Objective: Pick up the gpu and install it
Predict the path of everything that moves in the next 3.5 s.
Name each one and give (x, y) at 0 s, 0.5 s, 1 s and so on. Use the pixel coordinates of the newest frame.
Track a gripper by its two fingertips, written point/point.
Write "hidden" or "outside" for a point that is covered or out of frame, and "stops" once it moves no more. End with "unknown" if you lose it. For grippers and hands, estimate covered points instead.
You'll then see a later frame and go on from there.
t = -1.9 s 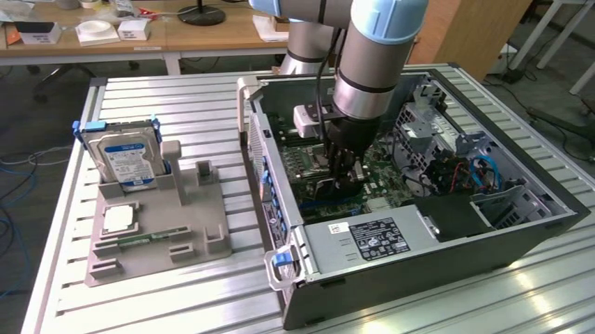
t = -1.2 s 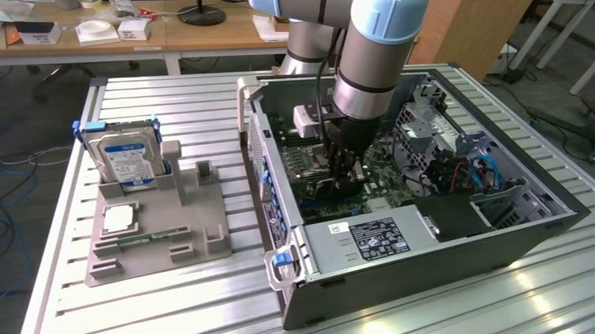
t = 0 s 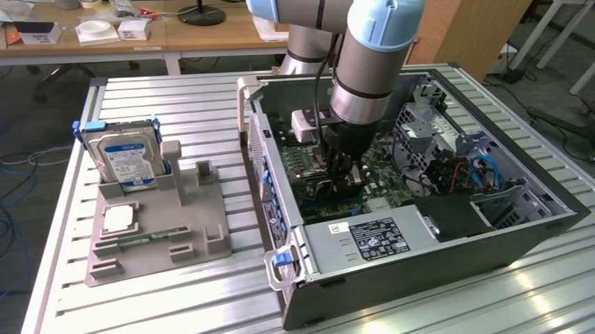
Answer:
black robot gripper: (336, 190)/(335, 186) (336, 191)/(335, 185) (336, 192)/(334, 184) (336, 188)/(333, 179) (337, 183)/(334, 173) (338, 177)/(335, 168) stops

